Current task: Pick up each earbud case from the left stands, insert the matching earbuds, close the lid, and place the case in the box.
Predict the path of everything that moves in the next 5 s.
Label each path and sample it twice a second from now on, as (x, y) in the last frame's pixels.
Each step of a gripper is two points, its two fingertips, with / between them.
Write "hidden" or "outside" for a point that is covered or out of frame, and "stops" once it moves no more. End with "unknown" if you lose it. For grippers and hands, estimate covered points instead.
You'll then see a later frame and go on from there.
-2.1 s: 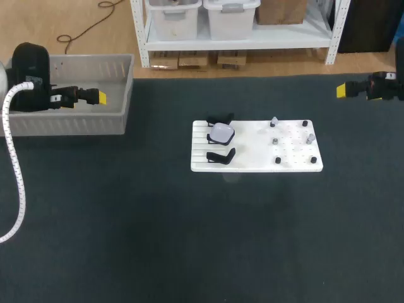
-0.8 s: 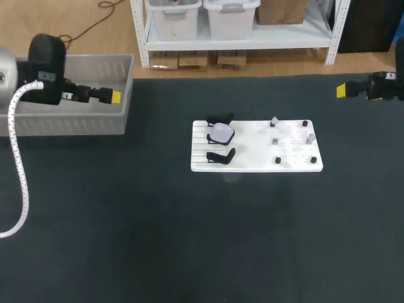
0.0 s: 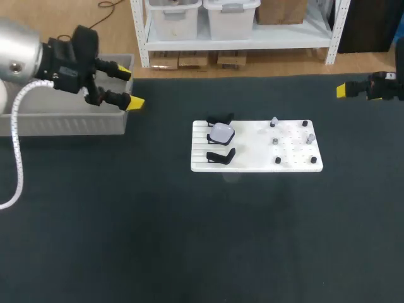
robot's left gripper: (130, 78)/(140, 102) (160, 96)/(162, 121) (167, 97)/(167, 120) (182, 108)/(180, 134) (201, 117)/(198, 143) (210, 123)/(207, 142) (214, 123)/(211, 141) (219, 125)/(216, 143) (219, 128)/(218, 141) (221, 130)/(220, 143) (220, 132)/(219, 143)

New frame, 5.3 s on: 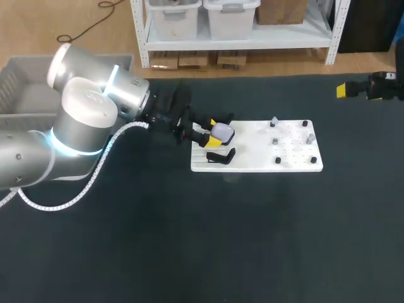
lavender earbud case: (222, 132) (222, 132) (220, 127) (218, 118) (215, 106) (211, 104) (216, 106) (221, 110) stops
robot's left gripper: (220, 132)/(219, 143) (221, 132)/(220, 142) (220, 133)/(219, 140) (218, 116)/(218, 123) (216, 107)/(215, 114) (211, 105)/(210, 112) (218, 108)/(217, 115) (223, 110)/(223, 118) stops
robot's right gripper: (339, 94)/(367, 96) (339, 94)/(367, 96) (339, 94)/(367, 96) (339, 94)/(367, 96) (339, 94)/(367, 96) (339, 94)/(367, 96) (338, 92)/(366, 93) (320, 95)/(347, 90) (292, 108)/(318, 99) (266, 119)/(292, 107) (240, 123)/(265, 111)

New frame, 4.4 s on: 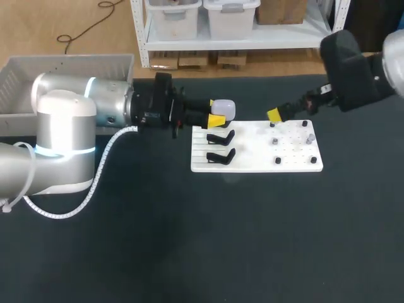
robot's right gripper: (273, 117)/(299, 106) (244, 122)/(269, 111) (230, 124)/(257, 114) (224, 123)/(252, 115) (226, 118)/(255, 111) (229, 114)/(258, 108) (229, 99)/(260, 93) (256, 97)/(287, 82) (284, 119)/(321, 104) (285, 127)/(323, 112) (285, 127)/(323, 112)

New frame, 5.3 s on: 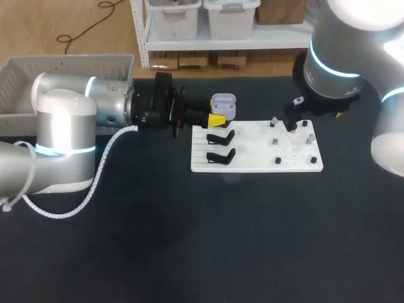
robot's right gripper: (294, 129)/(332, 115) (309, 139)/(343, 123) (304, 147)/(334, 131) (308, 144)/(323, 135) (308, 143)/(322, 135) (309, 142)/(322, 135) (309, 140)/(320, 134) (312, 140)/(318, 136) (315, 131)/(321, 128) (311, 99)/(318, 96) (291, 92)/(299, 90)

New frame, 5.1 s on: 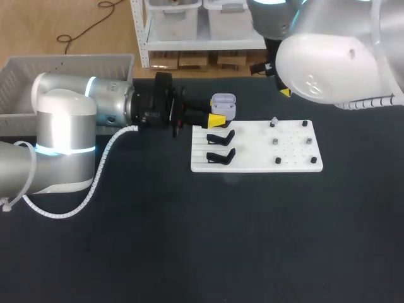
lavender earbud: hidden hidden hidden hidden (254, 77) (237, 86) (231, 94) (229, 100) stops
robot's right gripper: (291, 92)/(299, 90) (286, 91)/(294, 89) (270, 89)/(277, 89) (263, 88)/(270, 89) (254, 78)/(261, 79) (237, 88)/(244, 89) (228, 97)/(235, 97) (231, 101)/(237, 101) (230, 99)/(236, 99) (231, 98)/(237, 98) (234, 99)/(239, 101)

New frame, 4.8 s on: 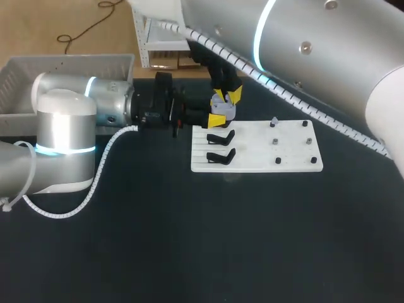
robot's right gripper: (230, 102)/(236, 103) (232, 100)/(237, 101) (232, 99)/(237, 101) (232, 101)/(237, 102) (231, 102)/(236, 103) (228, 104)/(233, 105) (223, 102)/(240, 106) (227, 70)/(262, 76) (259, 60)/(301, 61) (290, 67)/(334, 67) (293, 61)/(335, 71)

